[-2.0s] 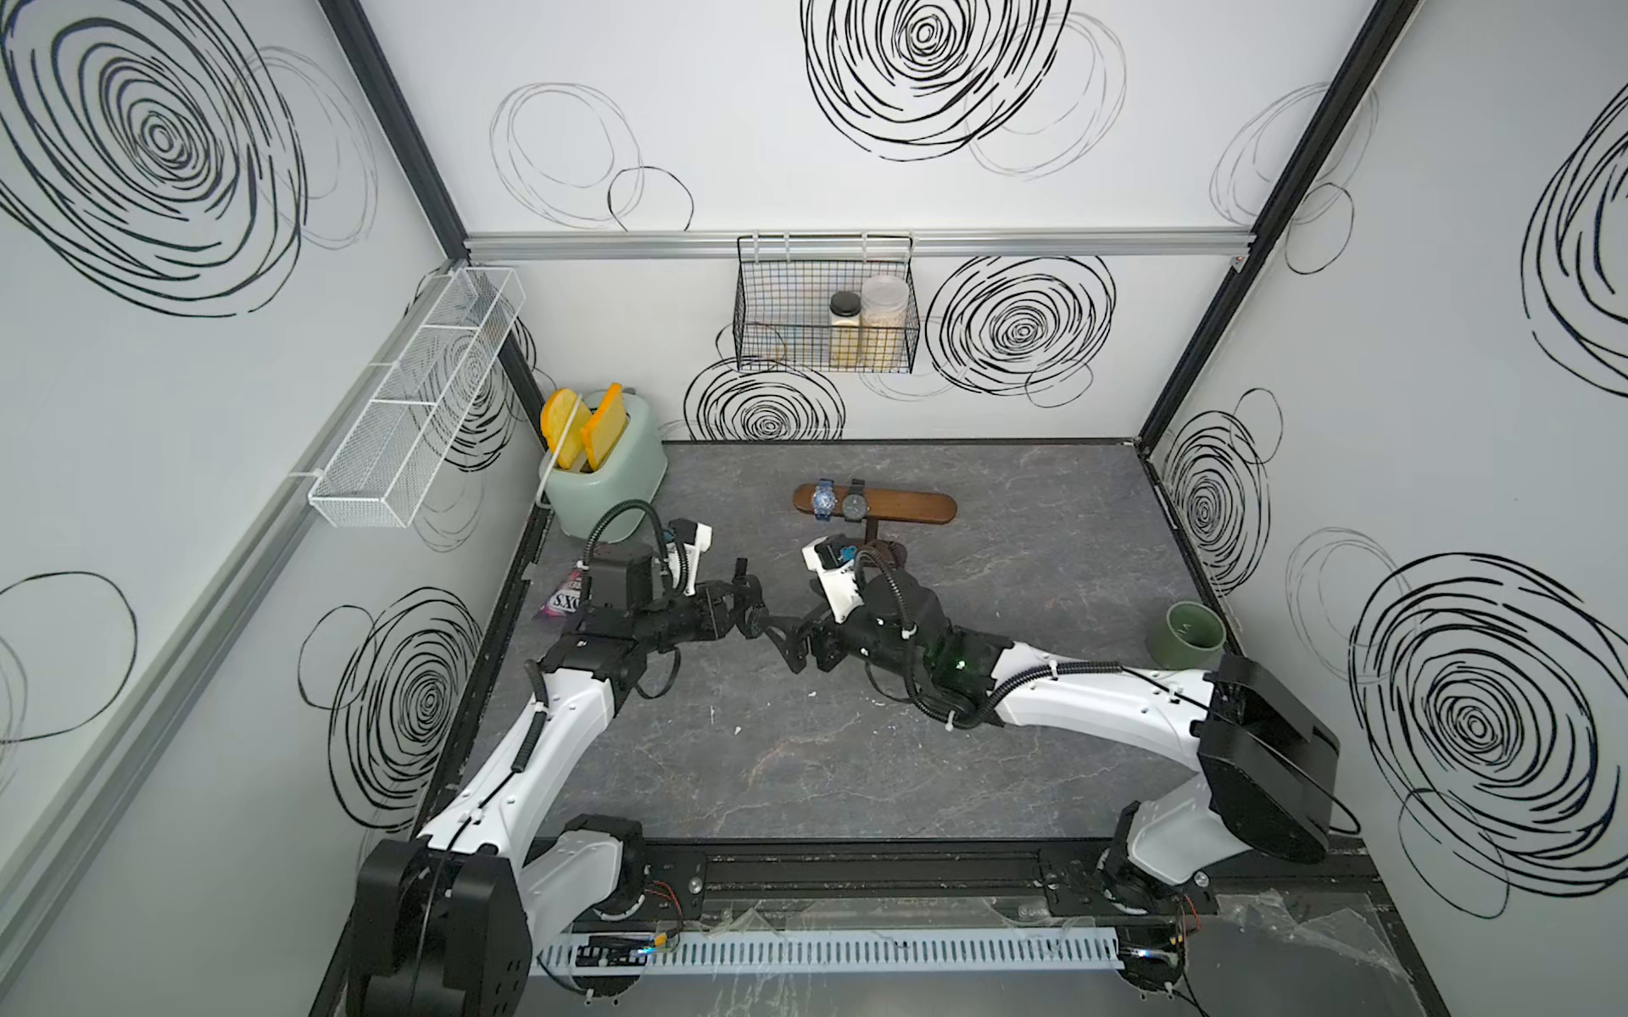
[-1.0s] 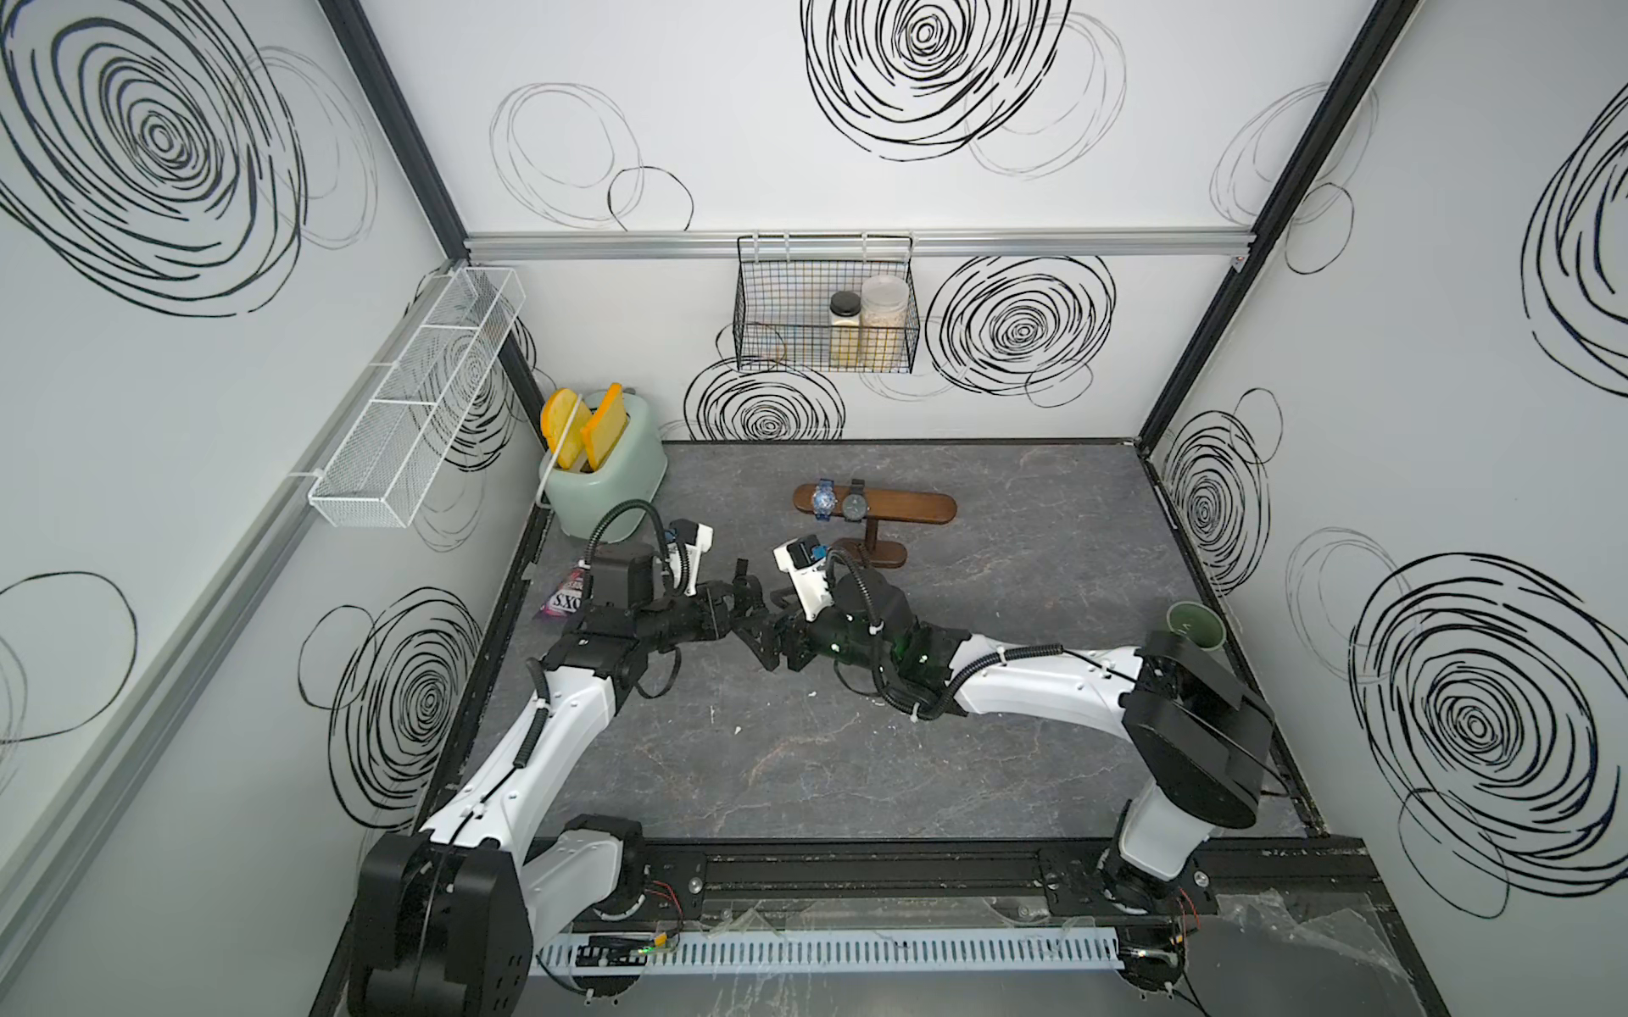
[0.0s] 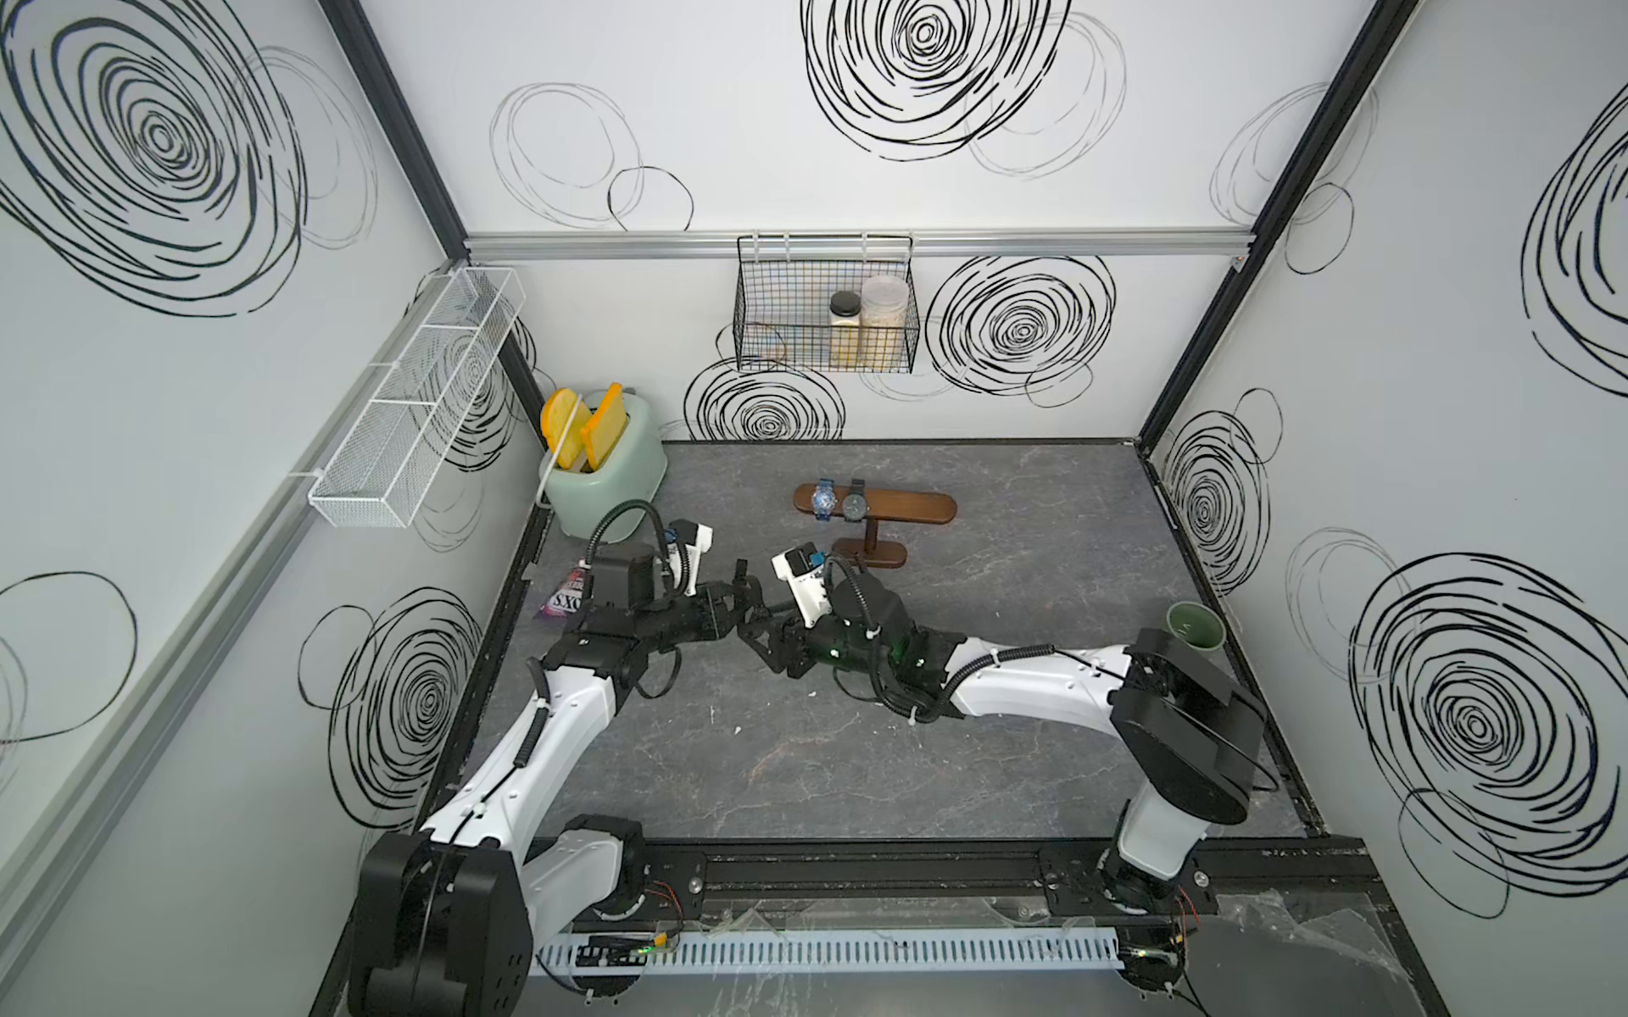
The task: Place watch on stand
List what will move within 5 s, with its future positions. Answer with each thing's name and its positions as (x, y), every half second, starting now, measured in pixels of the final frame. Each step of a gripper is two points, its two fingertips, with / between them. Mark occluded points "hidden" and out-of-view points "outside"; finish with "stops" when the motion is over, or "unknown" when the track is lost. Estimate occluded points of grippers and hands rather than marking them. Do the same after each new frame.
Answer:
black watch: (745, 600) (745, 600) (753, 595) (836, 546) (912, 505) (956, 501) (978, 500) (969, 504) (962, 506) (951, 506) (937, 506)
robot's left gripper: (753, 597)/(755, 597) (753, 597)/(755, 597) (747, 598)/(762, 596) (744, 593)/(766, 592) (743, 592)/(766, 591) (741, 591)/(765, 590) (771, 460)/(799, 458) (758, 488)/(783, 484) (768, 490)/(790, 486) stops
robot's right gripper: (738, 630)/(761, 615) (740, 629)/(759, 616) (754, 614)/(774, 602) (806, 563)/(828, 554) (941, 503)/(969, 499) (997, 499)/(1025, 497) (980, 499)/(1007, 495) (972, 502)/(997, 497) (964, 507)/(989, 502) (951, 510)/(976, 504) (937, 508)/(962, 501)

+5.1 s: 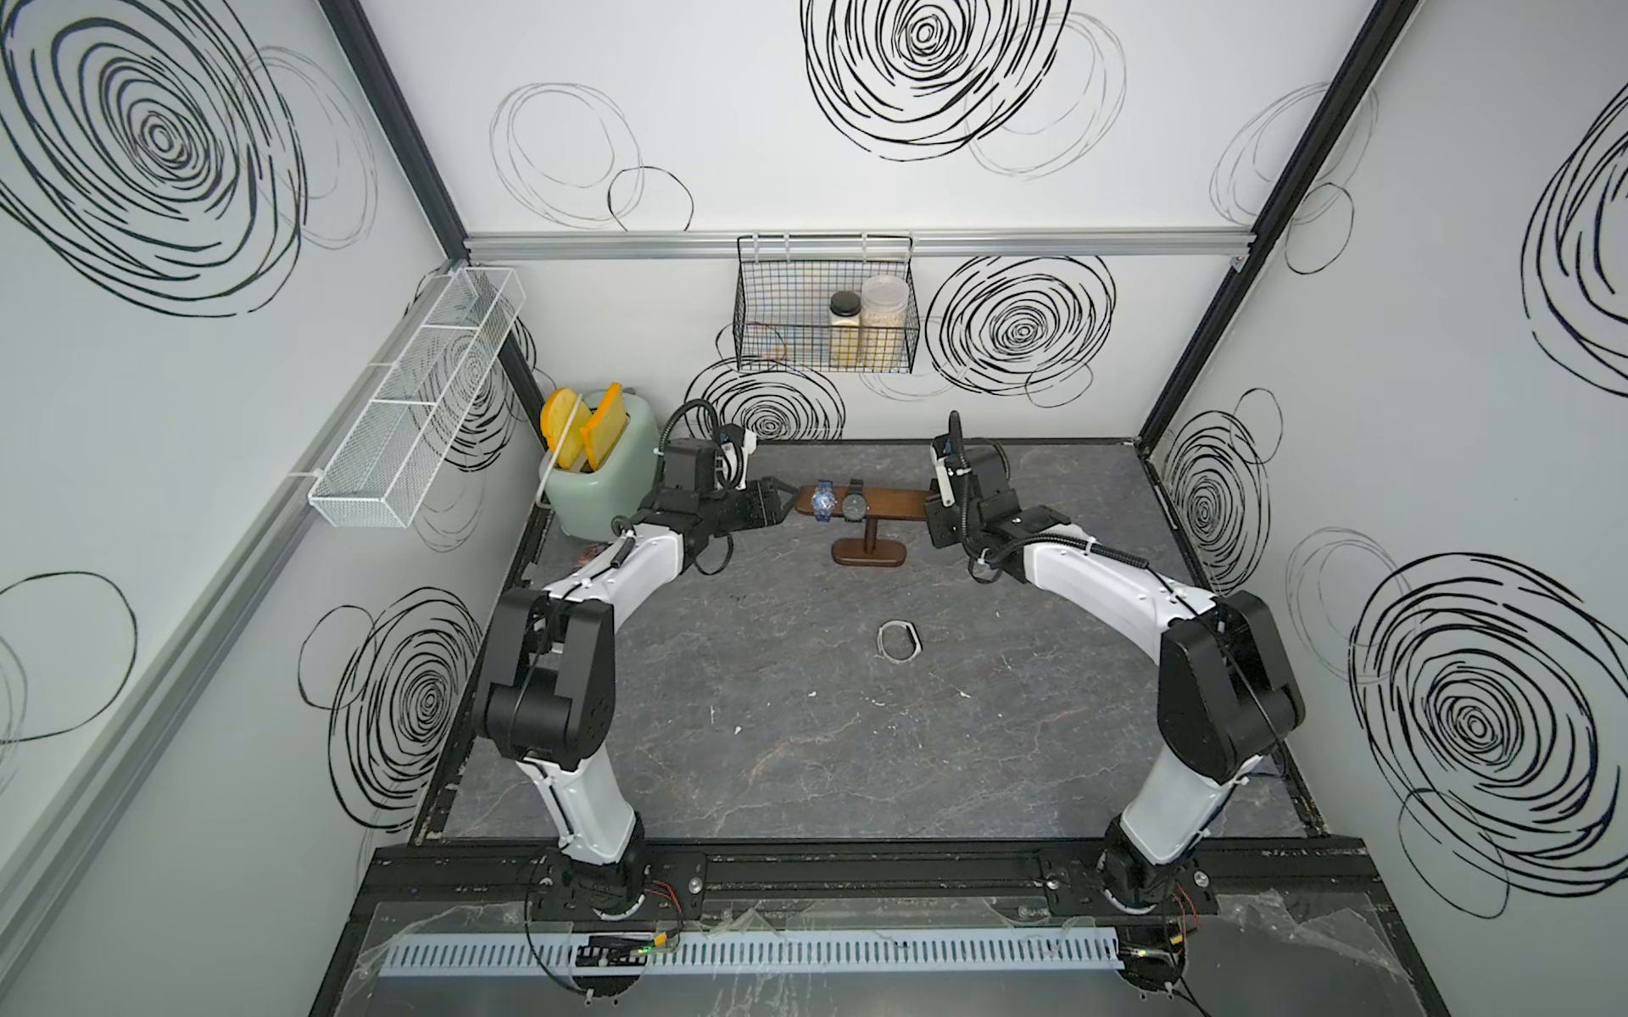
black watch: (933, 506) (914, 506) (896, 506) stops
white-strap smartwatch: (898, 641) (898, 641) (898, 641) (898, 641) (898, 641) (898, 641) (898, 641) (901, 640) (903, 639) (909, 618) (919, 533)
robot's left gripper: (779, 499)/(801, 495) (781, 499)/(803, 495) (781, 500)/(803, 496) (781, 500)/(803, 497) (781, 500)/(803, 497) (782, 501)/(804, 497) (770, 500)/(793, 496) (750, 502)/(775, 496) (749, 504)/(772, 497) (764, 504)/(787, 499) (843, 510)/(865, 515)
robot's right gripper: (933, 508)/(957, 501) (913, 507)/(937, 499) (893, 509)/(917, 500) (885, 508)/(908, 498) (881, 507)/(908, 494) (873, 498)/(907, 482) (911, 534)/(959, 520) (905, 639)/(941, 630) (905, 644)/(928, 637) (920, 620)/(929, 617) (936, 520)/(946, 519)

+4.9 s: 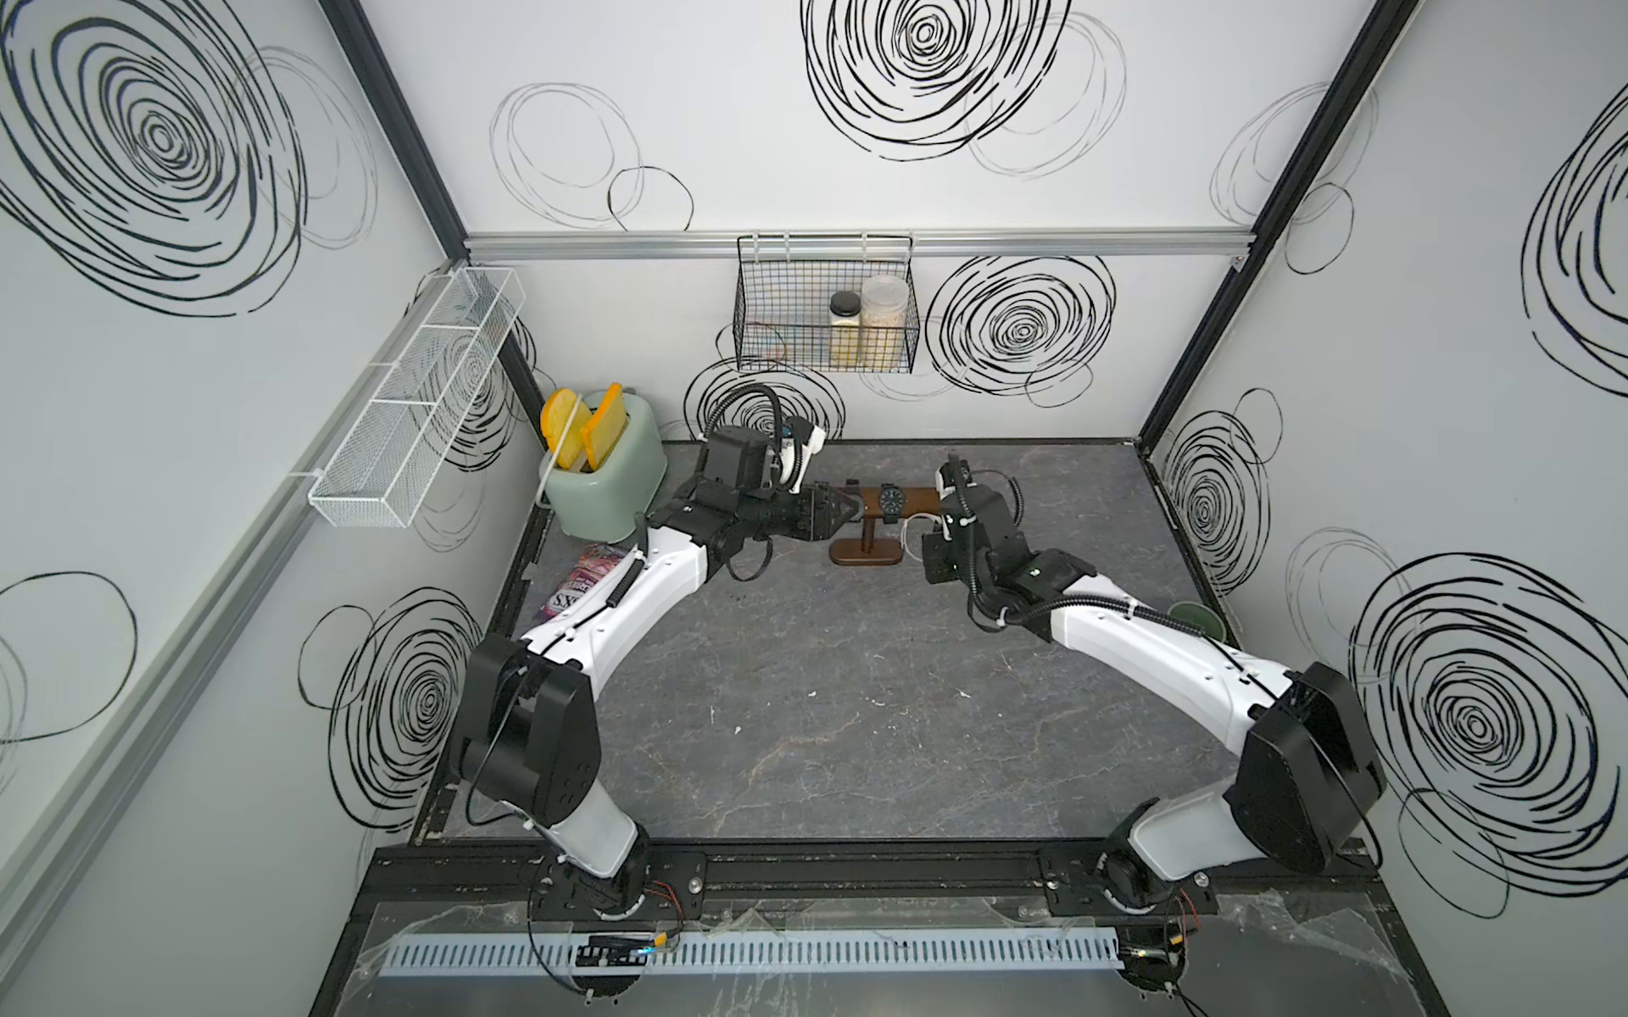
white-strap smartwatch: (921, 536) (911, 521) (876, 527) (855, 527) stops
robot's left gripper: (835, 504)/(857, 508) (861, 523)/(884, 531) (854, 525)/(875, 531) (853, 525)/(858, 527) stops
robot's right gripper: (936, 533)/(946, 531) (925, 520)/(935, 518) (883, 523)/(893, 521) (867, 521)/(877, 518) (858, 545)/(901, 531) (866, 538)/(893, 529) (839, 524)/(868, 516) (851, 510)/(882, 503) (857, 511)/(888, 506) (851, 513)/(877, 508) (853, 513)/(862, 512)

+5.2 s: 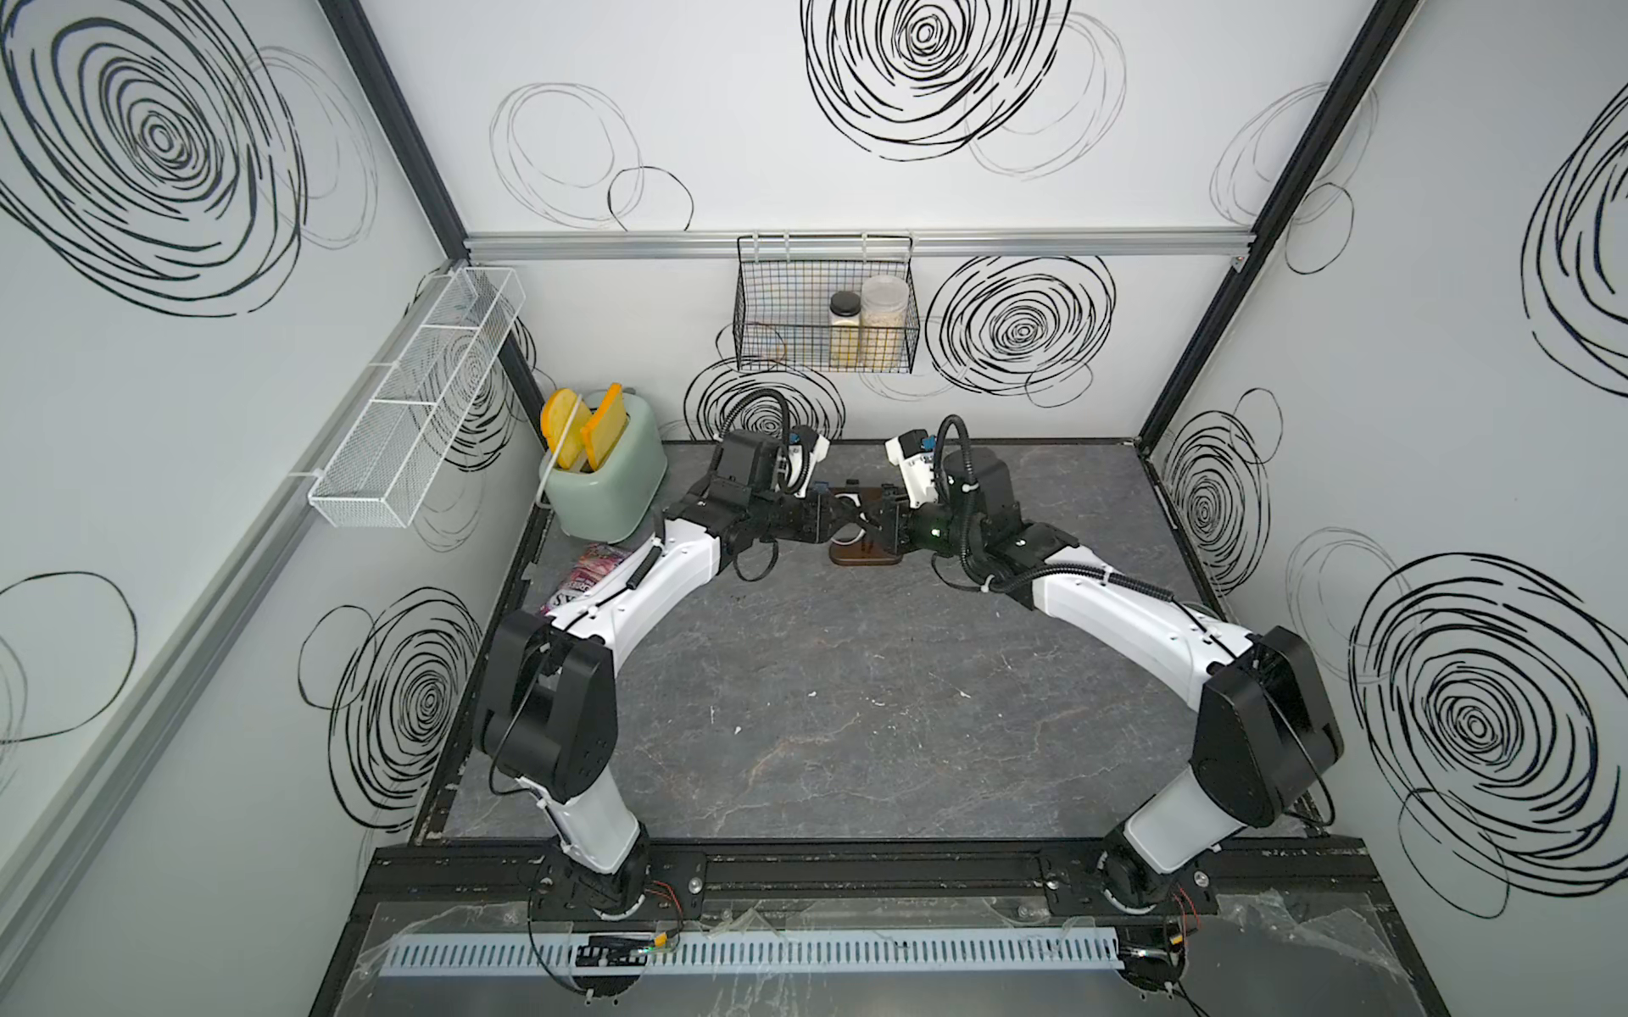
white-strap smartwatch: (847, 519) (906, 491) (992, 486) (984, 496) (972, 498) (957, 498) (942, 498) (928, 498) stops
robot's left gripper: (840, 514)/(852, 515) (791, 484)/(806, 483) (781, 499)/(796, 497) (781, 507)/(795, 505) stops
robot's right gripper: (855, 512)/(863, 510) (916, 488)/(928, 487) (1002, 483)/(1015, 483) (996, 495)/(1008, 495) (980, 495)/(992, 495) (960, 494)/(972, 493) (947, 493)/(958, 491) (932, 491)/(944, 490) (923, 496)/(934, 494) (915, 495)/(934, 492) (908, 495)/(936, 490)

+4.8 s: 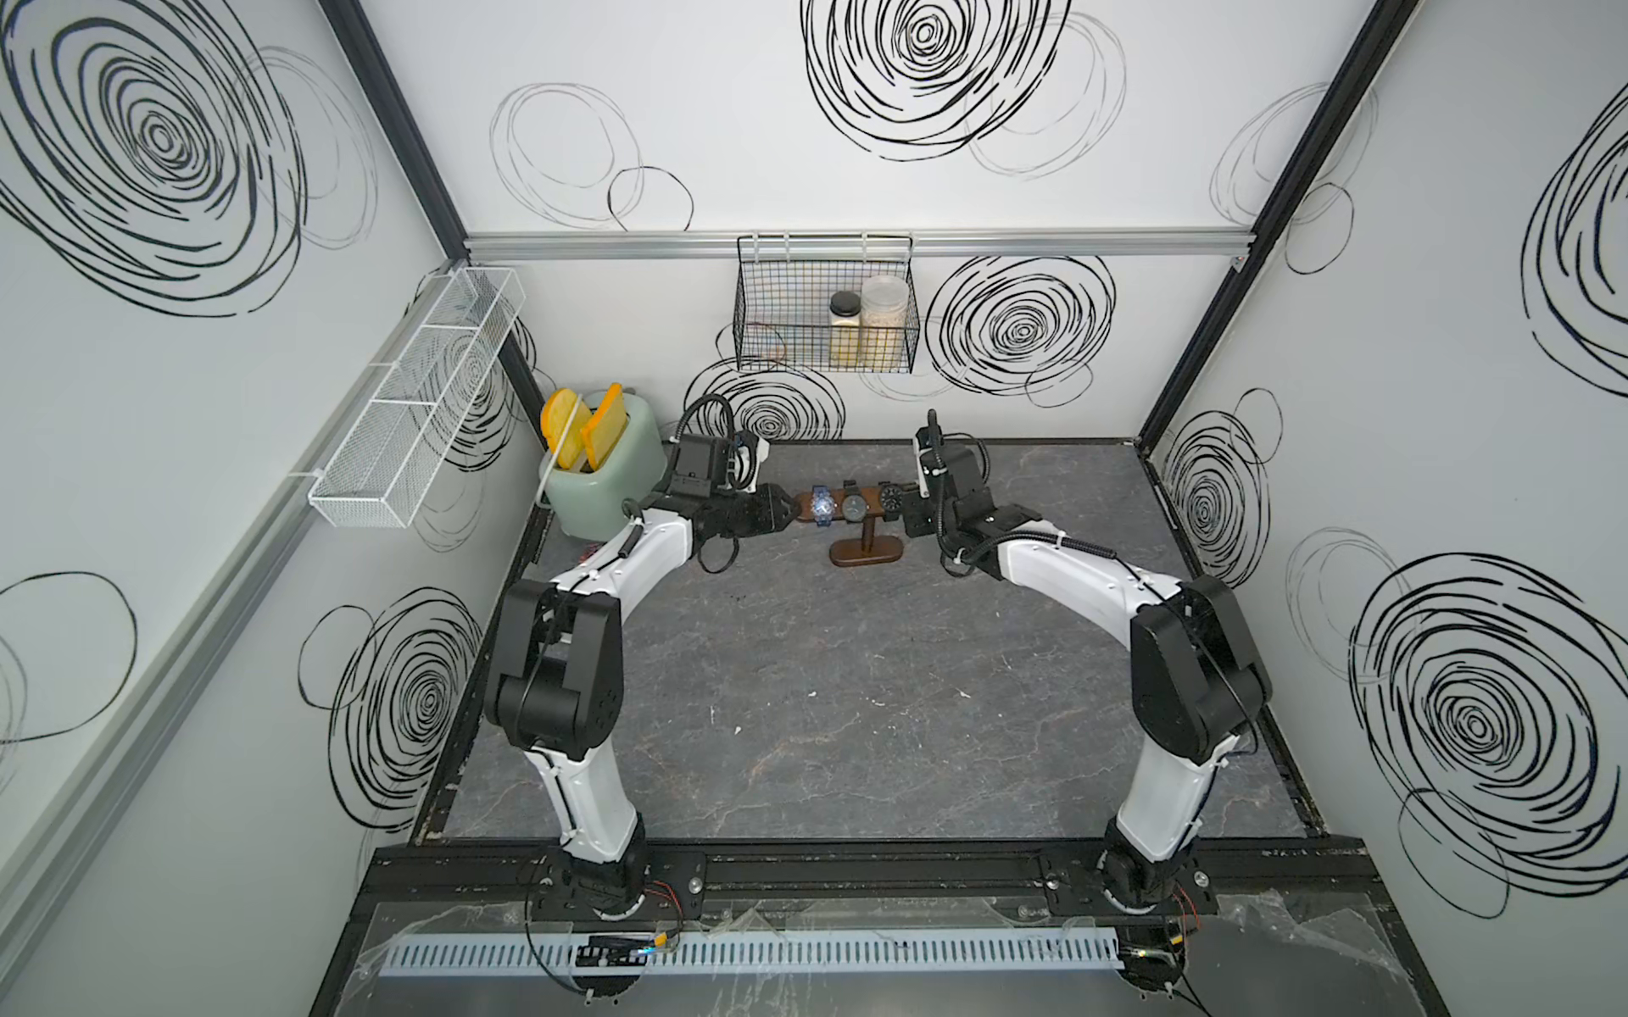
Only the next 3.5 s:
robot's left gripper: (789, 512)/(803, 510) (789, 510)/(802, 507) (719, 487)/(765, 477) (667, 514)/(725, 514) (721, 542)/(773, 566) (639, 529)/(702, 534) (639, 586)/(699, 588) (639, 577)/(700, 578)
robot's right gripper: (910, 495)/(934, 491) (911, 477)/(953, 469) (1016, 510)/(1079, 516) (1057, 569)/(1117, 576) (1041, 590)/(1102, 590) (1046, 575)/(1109, 577) stops

